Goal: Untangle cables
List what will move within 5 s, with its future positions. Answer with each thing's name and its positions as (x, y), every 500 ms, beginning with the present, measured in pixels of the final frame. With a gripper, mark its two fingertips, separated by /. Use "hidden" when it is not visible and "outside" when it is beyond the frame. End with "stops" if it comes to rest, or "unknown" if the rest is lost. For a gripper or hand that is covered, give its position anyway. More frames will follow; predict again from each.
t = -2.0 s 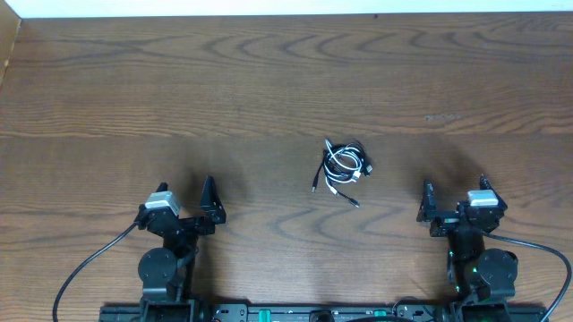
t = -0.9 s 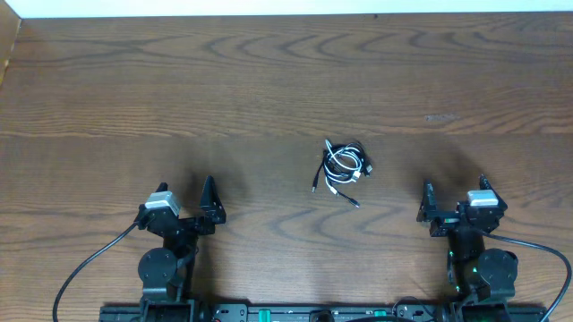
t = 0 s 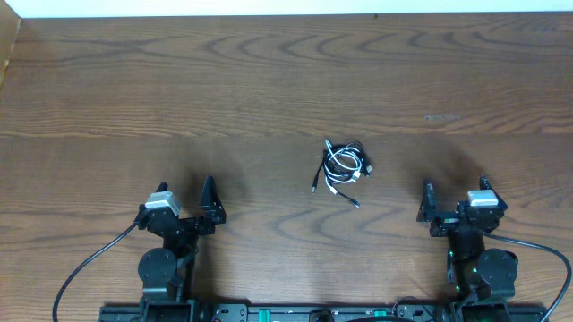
robot's left gripper: (167, 184)/(210, 179) (167, 184)/(209, 179) (167, 184)/(210, 179) (167, 184)/(210, 179) (167, 184)/(209, 179) (174, 190)/(215, 185) (166, 193)/(209, 183) (168, 175)/(213, 163) (183, 185)/(226, 171) (209, 129)/(250, 119) (280, 133)/(319, 133)
robot's right gripper: (427, 180)/(478, 178) (427, 180)/(478, 178) (427, 180)/(478, 178) (427, 180)/(478, 178) (427, 180)/(478, 178) (427, 180)/(478, 178) (425, 182)/(473, 183) (420, 179)/(467, 180) (408, 175)/(452, 176) (404, 169)/(448, 170) (404, 169)/(448, 170)

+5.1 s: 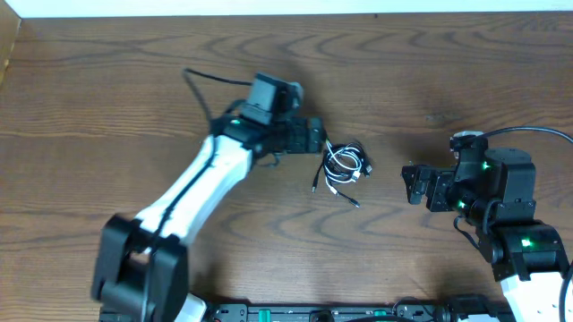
white cable: (342, 166) (343, 166) (340, 174) (337, 193) (346, 204) (352, 210) (355, 212) (357, 214) (362, 216) (362, 216) (354, 212)
black cable: (344, 166) (344, 166) (340, 175) (337, 195) (346, 206) (352, 212) (355, 214) (357, 215) (362, 217) (363, 216) (354, 211)
thin black cable: (346, 164) (346, 164) (340, 172) (336, 191) (346, 202) (351, 209) (354, 210) (356, 212) (361, 214) (361, 214) (354, 209)
robot's left gripper: (291, 137)/(329, 138) (314, 160)/(350, 165) (324, 173)/(335, 175) (321, 193)/(322, 194) (331, 203)/(333, 203) (339, 207)/(340, 207) (343, 208)/(345, 208) (341, 211)/(342, 212) (342, 218)/(343, 218) (337, 216)/(339, 216) (330, 199)/(340, 201)
robot's right gripper: (404, 170)/(448, 170) (404, 175)/(448, 176) (404, 176)/(448, 178) (397, 182)/(436, 183) (378, 197)/(405, 199) (373, 210)/(384, 211) (372, 213)/(375, 214) (373, 216)/(376, 217) (390, 223)/(390, 223) (390, 217)/(390, 217) (375, 211)/(375, 211)

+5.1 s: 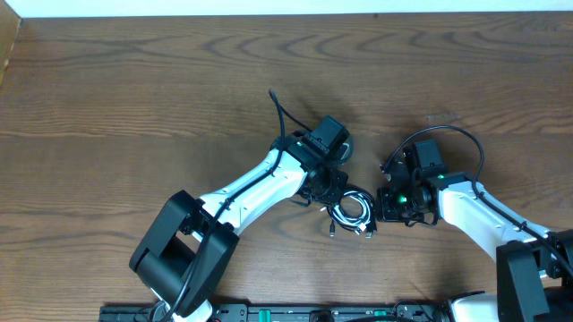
white cable: (352, 211) (345, 214) (345, 214) (345, 214) (342, 213) (338, 208) (336, 202) (341, 206) (343, 201) stops
black cable: (353, 210) (346, 213) (346, 213) (346, 213) (343, 212) (341, 209) (340, 207) (344, 210) (345, 207) stops
robot's left gripper: (330, 196)/(341, 199) (325, 191)/(336, 194) (326, 194)/(337, 198) (330, 198)/(341, 202) (332, 202)/(334, 202) (318, 196)/(320, 197) (322, 192)/(324, 193) (331, 198)/(333, 198) (339, 187)/(341, 187) (339, 187)/(341, 188) (345, 195)/(346, 195)
robot's right gripper: (373, 212)/(373, 212) (367, 213)/(367, 213) (367, 213)/(367, 213) (367, 213)/(367, 213) (366, 213)/(366, 213) (376, 218)/(376, 218) (376, 195)/(392, 195) (362, 199)/(385, 195) (374, 213)/(374, 213) (384, 212)/(414, 213) (353, 199)/(369, 193)

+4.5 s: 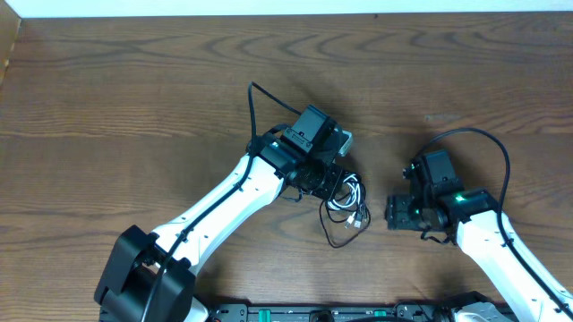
white cable: (346, 197) (346, 199) (346, 201) (346, 203) (351, 204) (343, 195) (340, 194) (346, 202) (338, 206) (347, 207) (344, 210)
black cable: (346, 203) (345, 206) (345, 208) (345, 210) (350, 210) (345, 203) (344, 204) (349, 214) (343, 216) stops
thin black cable: (345, 211) (344, 214) (343, 217) (343, 219) (347, 219) (344, 211) (344, 210) (349, 218) (343, 221) stops
robot's left gripper: (339, 187)/(341, 188) (345, 195)/(346, 195) (348, 197)/(349, 198) (345, 194)/(346, 195) (353, 196)/(354, 197) (344, 188)/(345, 189) (343, 190)/(345, 191) (354, 199)/(355, 200) (344, 202)/(345, 202) (359, 209)/(360, 210) (364, 204)/(365, 204)
robot's right gripper: (384, 212)/(414, 213) (353, 199)/(369, 193) (361, 204)/(367, 202) (365, 209)/(375, 206) (369, 208)/(369, 208) (399, 223)/(409, 223) (384, 204)/(402, 205) (357, 192)/(363, 190) (373, 192)/(395, 191) (371, 186)/(398, 186) (348, 199)/(367, 191)

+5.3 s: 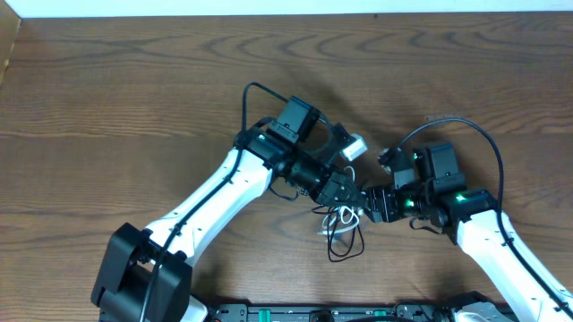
white cable: (342, 212) (315, 193) (288, 173) (286, 168) (301, 173) (314, 179) (327, 185) (327, 185) (327, 187) (332, 188) (336, 190)
black cable: (343, 220) (321, 201) (300, 183) (297, 177) (308, 179) (325, 187) (344, 197) (344, 197) (345, 199) (346, 204) (347, 209)
thin black cable: (343, 225) (322, 206) (302, 187) (300, 181) (310, 183) (321, 186) (333, 189) (333, 189) (333, 191) (336, 192) (339, 193)
robot's left gripper: (364, 202)/(364, 202) (321, 180)/(322, 181) (309, 160)/(311, 161) (308, 150)/(310, 150) (307, 151)/(309, 151) (296, 165)/(329, 168) (293, 165)/(323, 170) (313, 169)/(335, 178) (325, 185)/(334, 188) (335, 175)/(336, 175) (347, 166)/(349, 167)
robot's right gripper: (356, 201)/(378, 195) (385, 202)/(417, 205) (407, 211)/(440, 219) (409, 210)/(446, 220) (402, 201)/(442, 205) (394, 190)/(434, 192) (383, 193)/(422, 193) (383, 193)/(421, 193) (383, 194)/(421, 193) (370, 190)/(406, 186) (345, 180)/(368, 167)

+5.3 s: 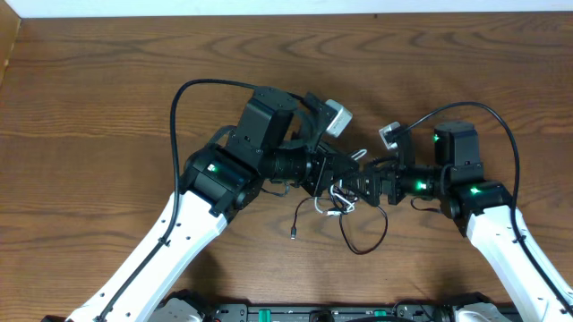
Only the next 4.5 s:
white cable: (339, 191) (344, 199) (351, 211) (340, 206) (341, 202) (352, 198) (360, 185) (329, 173) (304, 175) (300, 182)
black cable: (347, 212) (353, 213) (360, 215) (357, 212) (356, 208) (364, 206) (405, 228) (419, 243) (401, 238) (383, 231)
thin black cable: (340, 194) (345, 198) (351, 204) (350, 202) (353, 197) (366, 197) (366, 192) (323, 177) (295, 172) (293, 178)
robot's left gripper: (358, 166)/(360, 167) (363, 173)/(364, 174) (352, 191)/(353, 192) (348, 178)/(349, 179) (362, 169)/(364, 169) (369, 179)/(370, 179) (337, 181)/(338, 182) (276, 140)/(278, 141) (265, 118)/(267, 118) (282, 141)/(285, 141)
robot's right gripper: (343, 180)/(363, 166) (345, 162)/(361, 156) (400, 171)/(430, 181) (360, 173)/(393, 165) (344, 168)/(362, 146) (356, 143)/(382, 137) (413, 184)/(452, 192) (454, 191)/(495, 206) (433, 173)/(472, 188) (377, 188)/(407, 188)

